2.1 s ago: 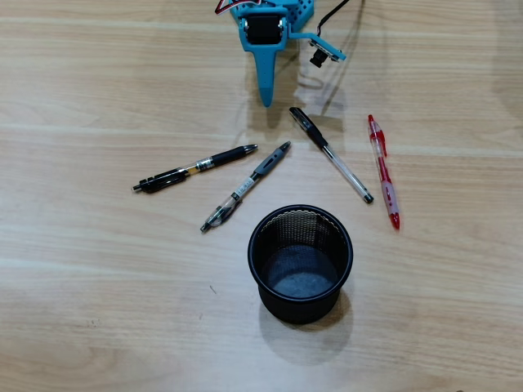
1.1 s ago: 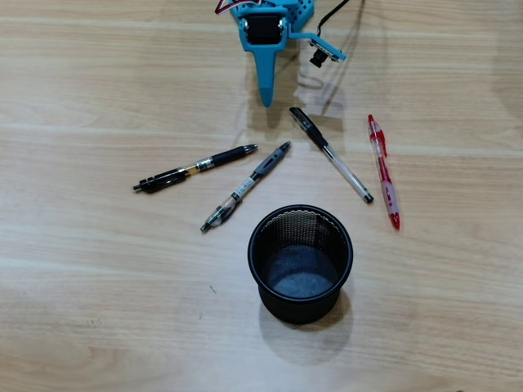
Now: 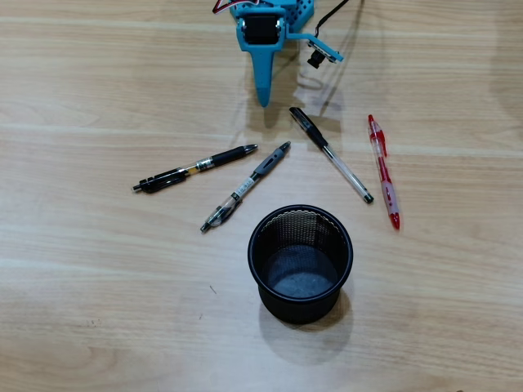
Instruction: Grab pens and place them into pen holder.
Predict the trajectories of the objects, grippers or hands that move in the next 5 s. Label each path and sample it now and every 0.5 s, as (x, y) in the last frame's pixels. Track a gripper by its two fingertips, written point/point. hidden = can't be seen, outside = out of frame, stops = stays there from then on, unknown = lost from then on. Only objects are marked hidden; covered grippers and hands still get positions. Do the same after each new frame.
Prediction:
black click pen: (195, 168) (195, 168) (195, 168) (195, 168) (195, 168) (195, 168) (195, 168) (195, 168) (201, 167) (211, 164) (207, 156)
blue robot gripper: (264, 105)/(265, 103) (260, 91)/(261, 89) (247, 81)/(252, 80) (239, 62)/(246, 64) (225, 91)/(234, 97) (208, 120)/(221, 133) (190, 150)/(208, 173) (176, 163)/(192, 188) (177, 169)/(188, 190) (181, 177)/(188, 190) (182, 163)/(188, 173)

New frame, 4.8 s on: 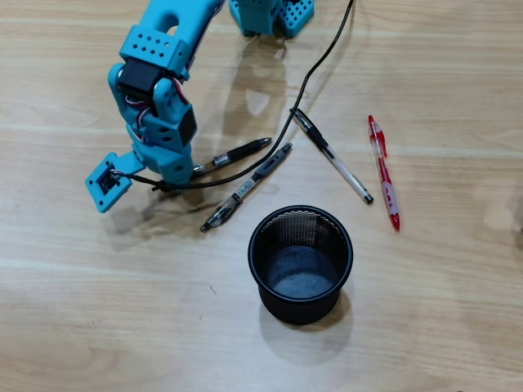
black click pen: (211, 165) (200, 142) (200, 142) (203, 149) (206, 156) (167, 147) (209, 38) (253, 122) (297, 207) (289, 274) (288, 273)
blue robot gripper: (179, 173)/(185, 185) (187, 149)/(194, 156) (200, 122)/(215, 142) (203, 138)/(214, 152) (207, 153)/(213, 162) (172, 143)/(183, 149) (210, 62)/(235, 58) (248, 140)/(272, 137) (286, 218)/(310, 216) (270, 224)/(310, 216) (300, 184)/(311, 185)

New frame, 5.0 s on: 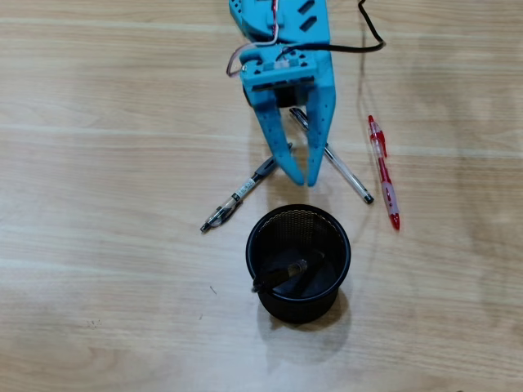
grey-grip click pen: (247, 187) (247, 187) (247, 187) (247, 187) (247, 187) (245, 185) (237, 176) (228, 168) (210, 110) (241, 65) (269, 146)
blue robot gripper: (300, 184)/(311, 185) (296, 152)/(307, 154) (293, 119)/(302, 122) (279, 135)/(292, 142) (265, 150)/(282, 161) (252, 162)/(271, 175) (244, 157)/(259, 168) (236, 153)/(247, 161) (219, 107)/(235, 113) (243, 95)/(267, 92) (270, 172)/(294, 170)

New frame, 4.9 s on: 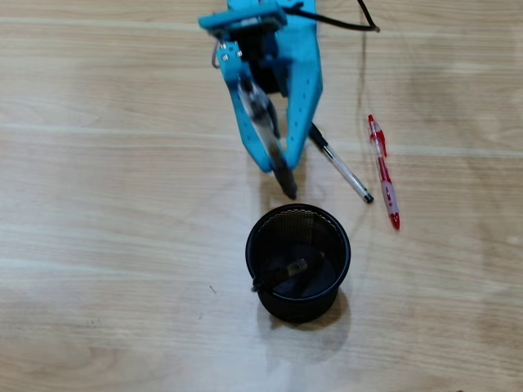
grey-grip click pen: (268, 136) (274, 186) (279, 235) (283, 265) stops
clear pen with black cap: (331, 154) (331, 154) (331, 154) (331, 154) (331, 154) (331, 154) (331, 154) (331, 154) (334, 153) (341, 151) (347, 148)
blue robot gripper: (266, 171)/(291, 168) (285, 178)/(305, 177) (304, 186)/(319, 186) (331, 156)/(341, 157) (343, 101)/(351, 101) (328, 102)/(349, 91) (319, 127)/(349, 110) (317, 146)/(345, 129) (317, 148)/(341, 135) (323, 144)/(342, 135) (330, 140)/(342, 134)

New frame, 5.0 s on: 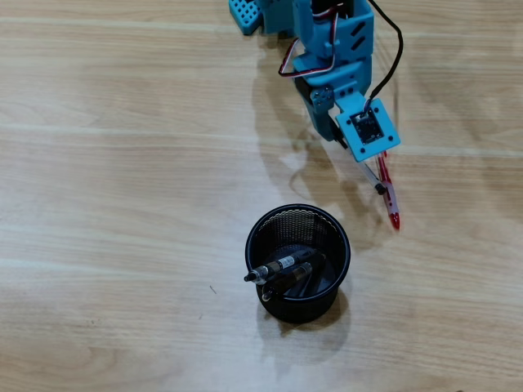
clear pen with black cap: (347, 148) (336, 161) (325, 174) (313, 205) (307, 257) (311, 280) stops
blue robot gripper: (330, 140)/(342, 134) (320, 165)/(336, 161) (310, 191)/(329, 187) (293, 220)/(321, 216) (295, 220)/(322, 217) (344, 140)/(353, 141) (416, 66)/(425, 65) (456, 103)/(465, 101) (401, 121)/(429, 115) (364, 143)/(405, 134) (364, 172)/(403, 163)

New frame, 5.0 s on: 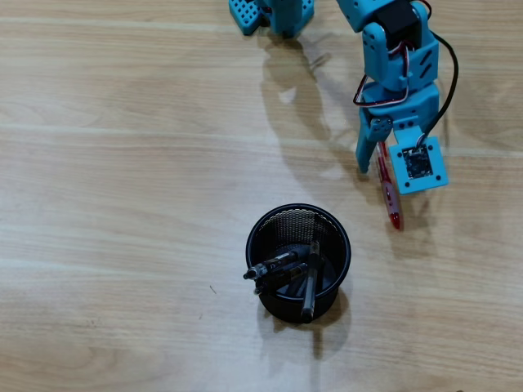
clear pen with black cap: (311, 280) (311, 280) (311, 280) (311, 280) (311, 280) (314, 279) (320, 277) (325, 275) stops
red pen: (384, 171) (385, 171) (391, 171) (390, 159) (363, 102) (342, 122) (325, 194) (307, 265) (304, 279) stops
blue robot gripper: (364, 172)/(403, 163) (362, 173)/(400, 166) (375, 171)/(400, 165) (379, 159)/(395, 155) (348, 111)/(370, 107) (319, 126)/(349, 121) (292, 183)/(331, 178) (264, 241)/(312, 235) (273, 176)/(299, 175) (281, 117)/(289, 119) (276, 113)/(281, 114)

